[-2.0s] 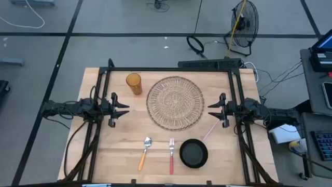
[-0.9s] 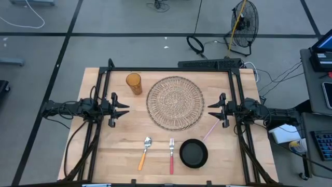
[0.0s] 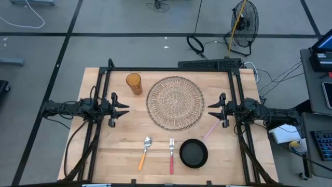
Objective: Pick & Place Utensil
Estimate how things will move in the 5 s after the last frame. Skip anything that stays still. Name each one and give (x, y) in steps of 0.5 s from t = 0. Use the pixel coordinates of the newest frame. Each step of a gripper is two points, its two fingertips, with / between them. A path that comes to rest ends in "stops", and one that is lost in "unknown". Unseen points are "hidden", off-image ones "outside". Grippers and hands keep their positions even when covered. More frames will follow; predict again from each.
robot's left gripper: (129, 107)/(129, 111) (129, 107)/(129, 111) (129, 107)/(129, 111) (129, 107)/(129, 110) (130, 109)/(129, 113) (131, 112)/(131, 116) (129, 108)/(128, 112) (128, 103)/(127, 108) (134, 102)/(134, 107) (141, 116)/(140, 121) (143, 125)/(142, 129)
robot's right gripper: (207, 114)/(207, 109) (209, 111)/(209, 106) (212, 109)/(211, 104) (213, 109)/(212, 104) (211, 114)/(209, 110) (208, 119)/(206, 114) (208, 116)/(206, 110) (212, 112)/(210, 105) (210, 108)/(208, 102) (197, 119)/(195, 114) (198, 128)/(197, 122)

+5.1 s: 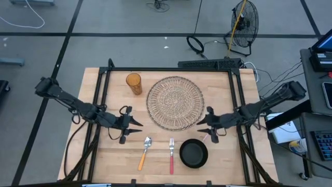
black bowl: (193, 153) (193, 153) (194, 153) (195, 152) (197, 151) (199, 152) (197, 146) (192, 124) (189, 108) (187, 102) (185, 102)
robot's left gripper: (143, 126)/(142, 131) (145, 126)/(144, 131) (145, 126)/(144, 131) (145, 126)/(144, 131) (145, 126)/(144, 131) (145, 126)/(144, 131) (145, 126)/(144, 131) (145, 126)/(144, 131) (145, 123)/(145, 128) (146, 122)/(146, 126) (146, 119)/(146, 123)
robot's right gripper: (197, 131)/(197, 126) (197, 139)/(197, 134) (198, 142)/(198, 137) (198, 142)/(199, 137) (198, 139)/(198, 139) (198, 139)/(198, 139) (197, 134)/(197, 134) (194, 110)/(194, 110) (197, 94)/(198, 94) (194, 94)/(194, 94) (191, 93)/(191, 93)

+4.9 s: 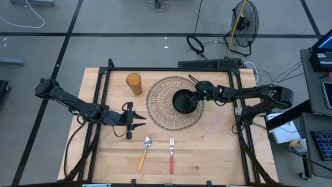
black bowl: (185, 101) (184, 103) (184, 103) (184, 103) (184, 103) (184, 103) (184, 103) (184, 103) (183, 104) (181, 107) (176, 110)
robot's left gripper: (146, 119)/(146, 124) (146, 119)/(146, 124) (149, 111)/(150, 115) (160, 107)/(161, 111) (171, 103)/(171, 107) (173, 97)/(174, 100) (172, 95)/(174, 100) (171, 96)/(174, 101) (171, 97)/(174, 102) (172, 98)/(173, 100) (171, 100)/(171, 100)
robot's right gripper: (191, 93)/(191, 93) (190, 94)/(191, 94) (189, 93)/(191, 91) (193, 93)/(194, 90) (196, 101)/(197, 97) (197, 111)/(197, 107) (197, 114)/(197, 110) stops

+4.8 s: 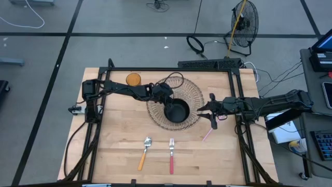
black bowl: (177, 111) (174, 109) (172, 107) (169, 104) (167, 102) stops
robot's left gripper: (172, 99)/(172, 100) (171, 99)/(171, 99) (166, 96)/(166, 96) (164, 94)/(164, 94) (158, 90)/(159, 91) (158, 91)/(159, 92) (158, 87)/(161, 92) (157, 91)/(159, 98) (151, 115)/(151, 122) (141, 127)/(142, 134) (136, 129)/(137, 136)
robot's right gripper: (197, 114)/(197, 110) (197, 114)/(197, 110) (198, 115)/(198, 112) (198, 116)/(198, 112) (198, 116)/(198, 112) (197, 115)/(197, 112) (197, 115)/(197, 111) (197, 115)/(197, 111) (197, 115)/(197, 111) (196, 117)/(195, 113) (189, 134)/(187, 130)

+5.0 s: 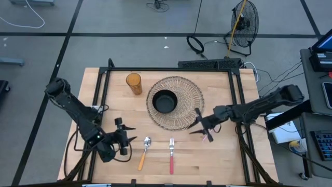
robot's left gripper: (136, 129)/(137, 136) (133, 125)/(135, 132) (133, 124)/(136, 130) (134, 125)/(136, 131) (140, 136)/(140, 143) (140, 133)/(141, 141) (139, 139)/(139, 146) (142, 148)/(141, 155) (141, 150)/(138, 157) (145, 151)/(143, 156) (144, 148)/(142, 151)
robot's right gripper: (189, 134)/(187, 130) (186, 143)/(183, 139) (177, 155)/(174, 152) (177, 157)/(174, 154) (175, 156)/(173, 152) (173, 157)/(170, 153) (175, 155)/(172, 151) (180, 146)/(178, 143) (187, 138)/(185, 134) stops

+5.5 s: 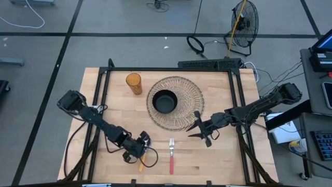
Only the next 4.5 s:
spoon with orange handle: (145, 155) (145, 155) (147, 156) (150, 157) (155, 155) (156, 149) (150, 147) (145, 148) stops
robot's left gripper: (146, 148)/(144, 151) (149, 150)/(146, 153) (149, 151)/(146, 153) (151, 150)/(150, 152) (154, 147)/(152, 149) (152, 139)/(151, 140) (152, 143)/(150, 145) (149, 147)/(145, 151) stops

